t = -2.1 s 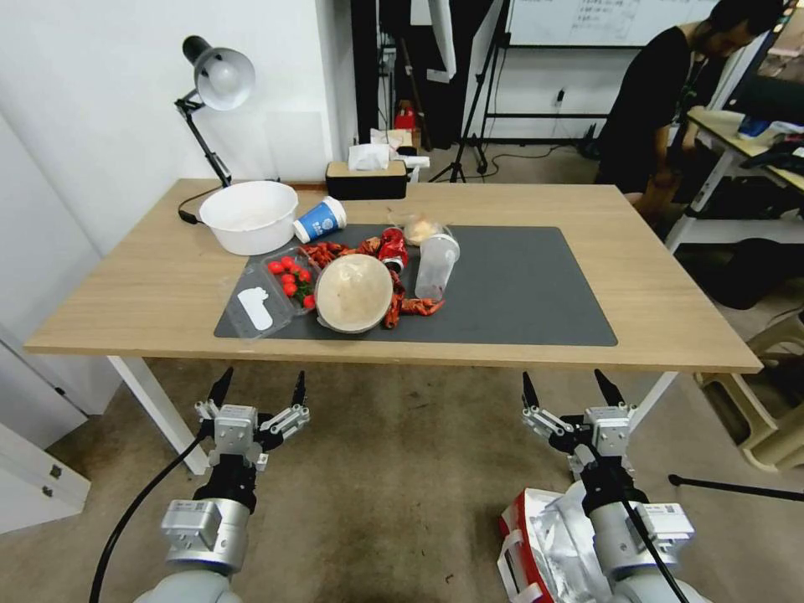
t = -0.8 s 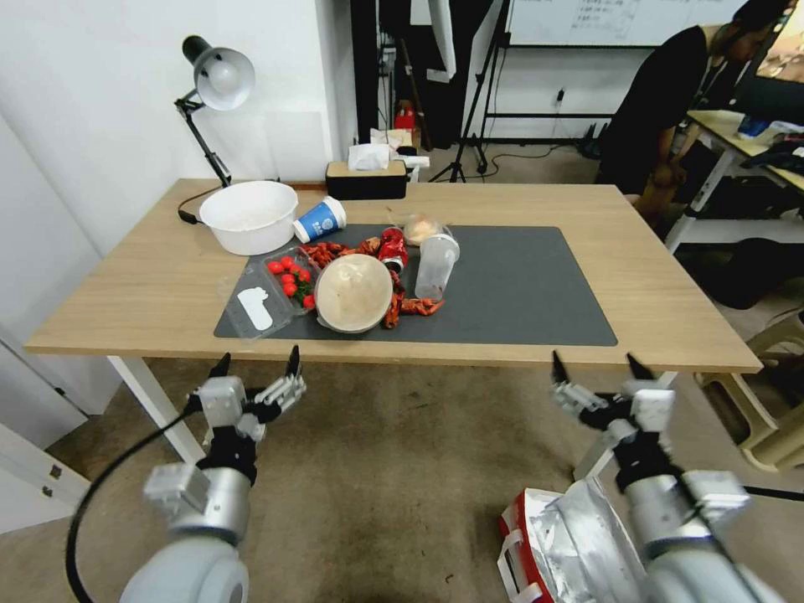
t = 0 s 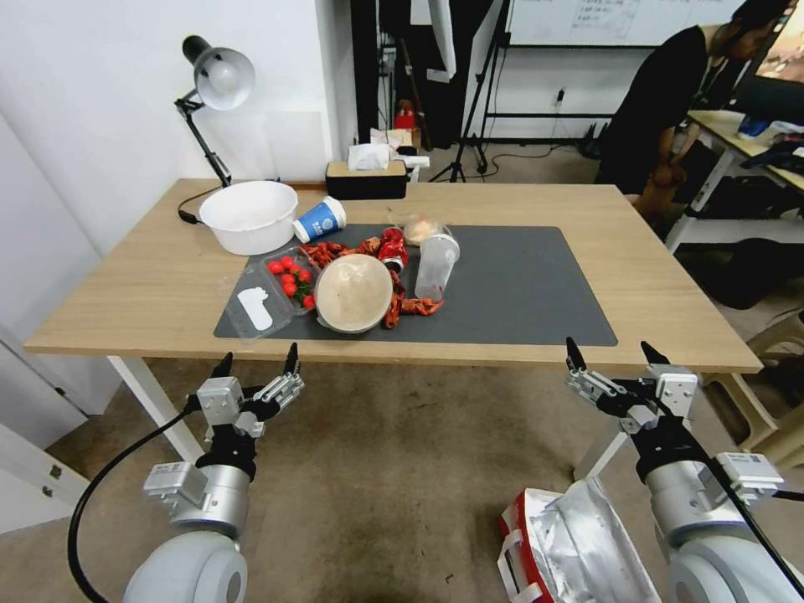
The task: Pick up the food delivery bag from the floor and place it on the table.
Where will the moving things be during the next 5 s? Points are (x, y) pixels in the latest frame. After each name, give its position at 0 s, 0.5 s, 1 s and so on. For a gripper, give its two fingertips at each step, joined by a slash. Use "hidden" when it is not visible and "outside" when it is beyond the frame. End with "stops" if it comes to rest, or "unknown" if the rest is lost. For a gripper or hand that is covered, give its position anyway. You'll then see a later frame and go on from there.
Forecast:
red and white insulated delivery bag: (568, 549) (569, 548) (572, 547) (576, 544) (581, 542) (586, 540) (590, 538) (593, 537) (598, 535) (603, 533) (608, 531)

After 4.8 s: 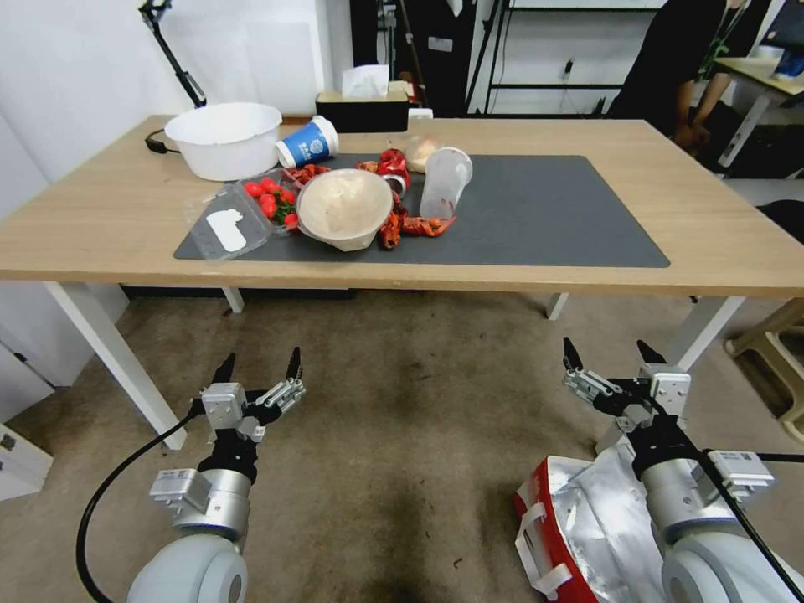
red and white insulated delivery bag: (605, 533) (611, 530) (617, 527) (623, 526) (628, 523) (634, 521) (639, 519) (644, 516) (650, 512) stops
robot's right gripper: (639, 343)/(568, 340) (640, 343)/(568, 340) (640, 343)/(569, 339) (638, 342)/(567, 340) (638, 342)/(567, 340) (638, 343)/(567, 341) (638, 342)/(567, 340) (637, 342)/(566, 341) (637, 344)/(566, 342) (636, 344)/(565, 343) (645, 372)/(577, 377)

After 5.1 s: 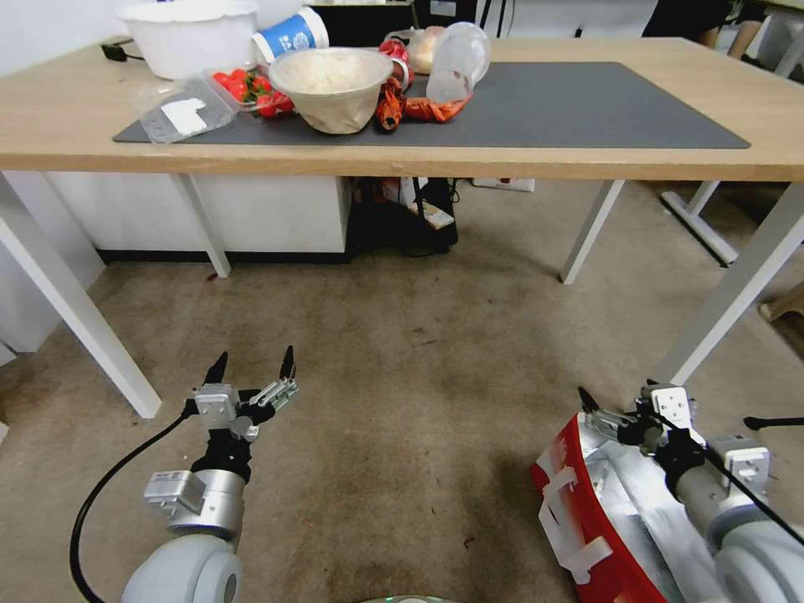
red and white insulated delivery bag: (651, 511) (651, 511) (651, 511) (651, 511) (651, 511) (646, 509) (622, 495) (576, 473) (538, 459) (515, 453) (496, 449)
robot's right gripper: (648, 381)/(581, 388) (696, 401)/(634, 417) (719, 411)/(657, 428) (709, 421)/(651, 436) (705, 433)/(665, 443) (686, 435)/(676, 437) (653, 413)/(653, 413) (595, 371)/(595, 371) (547, 347)/(547, 348) (518, 315)/(518, 315) (496, 328)/(496, 328)

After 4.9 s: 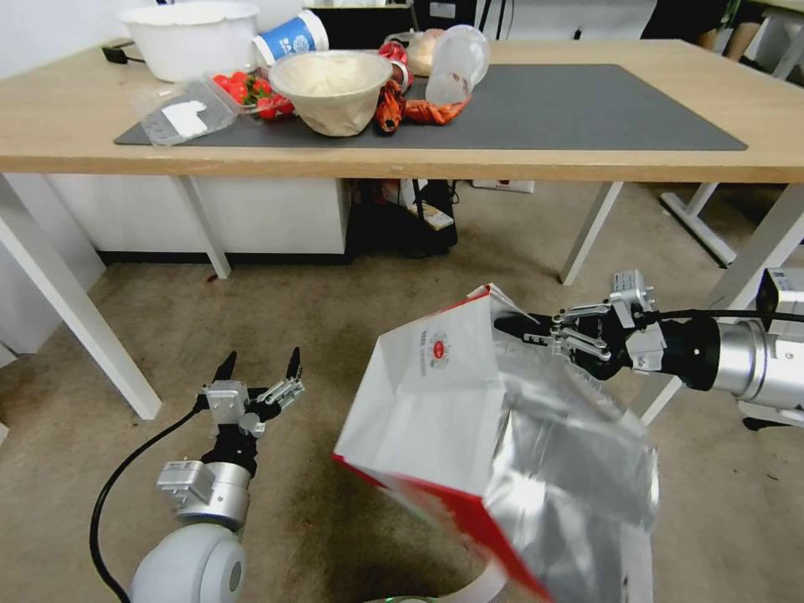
red and white insulated delivery bag: (496, 449) (494, 452) (491, 455) (490, 457) (490, 460) (489, 462) (488, 463) stops
robot's right gripper: (500, 326)/(500, 326) (488, 334)/(488, 335) (485, 340)/(485, 341) (483, 343)/(483, 343) (480, 346)/(480, 346) (477, 350)/(477, 350) (476, 352)/(476, 352) (474, 355)/(474, 355) stops

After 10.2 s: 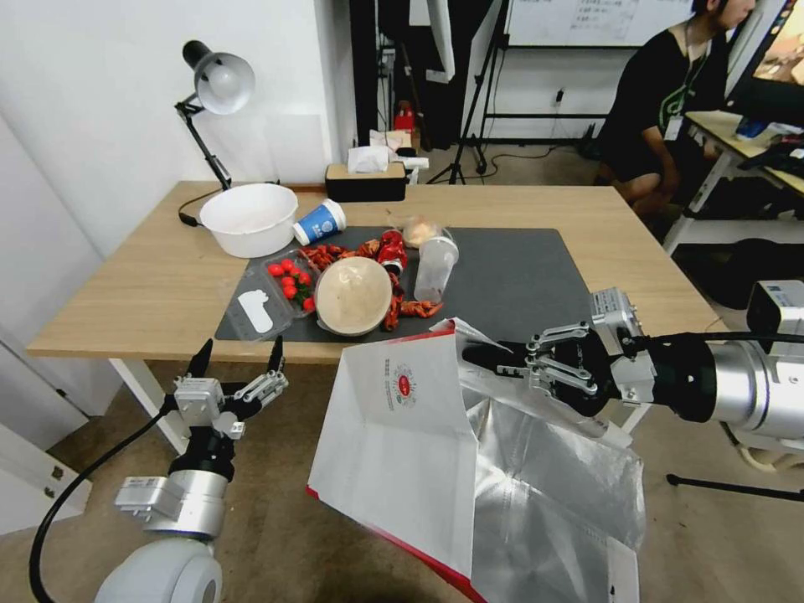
red and white insulated delivery bag: (482, 466) (482, 430) (495, 301) (545, 239) (558, 254) (576, 257) (590, 252) (608, 250) (616, 254) stops
robot's left gripper: (215, 340)/(282, 337) (216, 341)/(283, 338) (218, 341)/(285, 338) (221, 341)/(288, 339) (225, 342)/(292, 340) (229, 344)/(295, 342) (234, 345)/(299, 344) (237, 347)/(302, 346) stops
robot's right gripper: (470, 357)/(470, 357) (479, 309)/(479, 310) (499, 252)/(499, 252) (547, 157)/(547, 157) (618, 122)/(618, 122) (648, 145)/(648, 145) (675, 183)/(675, 183) (701, 181)/(700, 181) (714, 179)/(714, 179) (722, 173)/(722, 173) (719, 181)/(719, 181)

